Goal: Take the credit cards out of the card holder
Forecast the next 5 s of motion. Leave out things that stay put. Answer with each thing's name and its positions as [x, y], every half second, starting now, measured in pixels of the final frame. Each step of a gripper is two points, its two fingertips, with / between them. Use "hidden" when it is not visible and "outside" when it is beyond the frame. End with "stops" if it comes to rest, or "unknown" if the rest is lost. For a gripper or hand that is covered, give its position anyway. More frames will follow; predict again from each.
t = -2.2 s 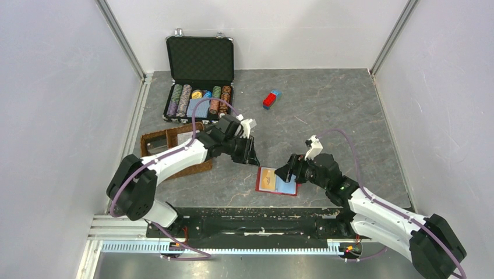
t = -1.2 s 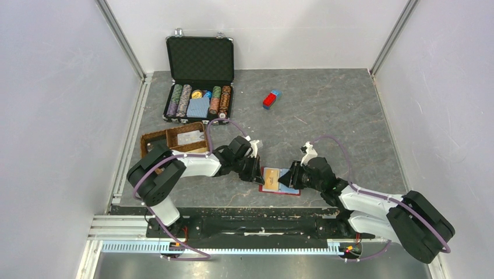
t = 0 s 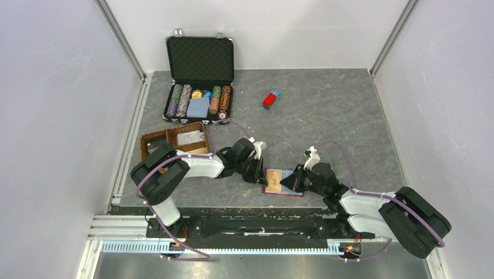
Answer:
orange credit card: [274, 180] [274, 180] [275, 181] [276, 181] [279, 181] [279, 181] [278, 180] [278, 180] [279, 180] [283, 177] [288, 172]
robot's right gripper: [280, 182]/[281, 182] [280, 180]/[280, 180] [282, 181]/[282, 181] [283, 181]/[283, 181] [286, 179]/[286, 179] [288, 179]/[288, 179] [285, 183]/[287, 183] [284, 183]/[286, 183] [285, 181]/[285, 181] [291, 177]/[291, 177] [296, 166]/[296, 166]

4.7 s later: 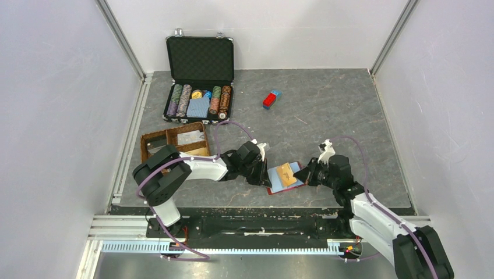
orange credit card: [286, 175] [290, 170] [289, 171] [288, 170] [288, 166] [276, 169] [273, 174] [268, 170] [236, 148] [194, 148] [195, 151]
robot's left gripper: [271, 186]/[271, 186] [271, 174]/[276, 175] [273, 177]/[276, 177] [276, 177]/[279, 177] [274, 172]/[278, 173] [260, 156]/[267, 159] [263, 166]/[267, 168] [262, 163]/[262, 163] [220, 136]/[220, 136] [184, 142]/[184, 142] [189, 147]/[189, 147]
robot's right gripper: [294, 174]/[294, 174] [295, 167]/[295, 167] [293, 171]/[293, 171] [292, 173]/[294, 173] [293, 169]/[293, 169] [283, 171]/[283, 171] [280, 175]/[280, 175] [279, 176]/[281, 171] [279, 174]/[285, 165] [278, 180]/[284, 172] [279, 181]/[283, 172]

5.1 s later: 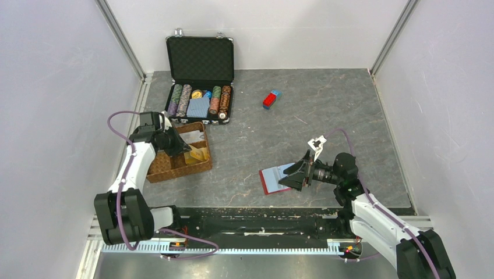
robot's left gripper: [190, 149]/[190, 149] [192, 146]/[192, 146] [192, 149]/[192, 149] [192, 151]/[194, 149] [188, 153]/[190, 152] [187, 153]/[190, 150] [186, 142]/[196, 136] [206, 158]/[221, 154] stops
robot's right gripper: [279, 181]/[283, 172] [279, 180]/[283, 171] [279, 180]/[283, 171] [279, 181]/[284, 172] [279, 181]/[284, 172] [279, 178]/[287, 171] [278, 179]/[290, 174] [266, 180]/[283, 173] [263, 185]/[280, 177] [265, 186]/[280, 179] [262, 185]/[271, 180]

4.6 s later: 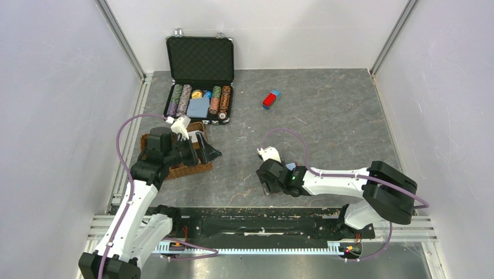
robot's left gripper: [205, 155]/[220, 153] [205, 155]/[219, 153] [217, 162]/[230, 162] [232, 165]/[243, 166] [248, 169]/[252, 170] [250, 172]/[252, 172] [242, 168]/[248, 169] [216, 151]/[234, 156] [210, 153]/[228, 158] stops
robot's right gripper: [266, 186]/[279, 179] [259, 184]/[267, 180] [260, 185]/[267, 183] [263, 184]/[268, 182] [265, 183]/[270, 181] [268, 183]/[273, 181] [283, 173]/[290, 172] [262, 180]/[270, 177] [255, 187]/[267, 180] stops

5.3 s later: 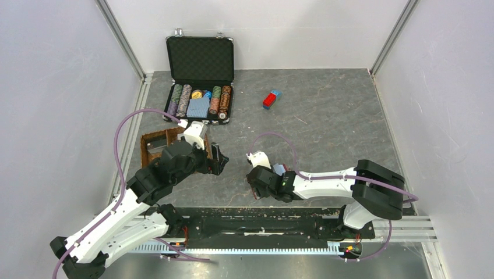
white credit card: hidden hidden [259, 184] [259, 184] [259, 185] hidden hidden [260, 184] [263, 181] [266, 181] [270, 180]
robot's left gripper: [209, 153]/[227, 158] [210, 153]/[228, 158] [225, 162]/[235, 166] [231, 166]/[240, 168] [210, 151]/[227, 155] [209, 152]/[226, 156] [210, 153]/[227, 157] [225, 164]/[235, 167] [238, 174]/[241, 175] [251, 178]/[252, 178] [263, 180]/[263, 180]

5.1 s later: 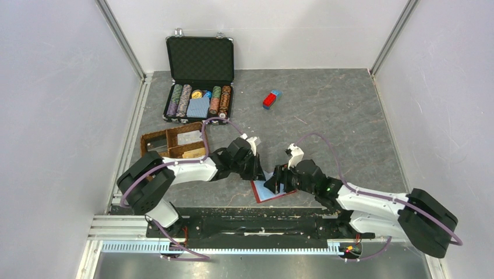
white credit card: [271, 180] [277, 182] [279, 183] [279, 183] [279, 183] [279, 183] [279, 183] [278, 182] [266, 173] [258, 171] [259, 181]
robot's left gripper: [266, 179]/[266, 179] [273, 176]/[274, 176] [263, 177]/[267, 177] [266, 177]/[271, 177] [268, 179]/[273, 179] [271, 183]/[277, 182] [273, 183]/[276, 183] [274, 181]/[274, 181] [267, 178]/[267, 178] [254, 167]/[254, 167] [256, 183]/[256, 183]
robot's right gripper: [265, 184]/[277, 179] [277, 177]/[286, 174] [279, 179]/[283, 178] [280, 179]/[284, 177] [280, 181]/[284, 180] [280, 182]/[284, 181] [280, 182]/[284, 181] [280, 182]/[284, 181] [281, 181]/[285, 180] [282, 178]/[286, 177] [269, 174]/[273, 166]

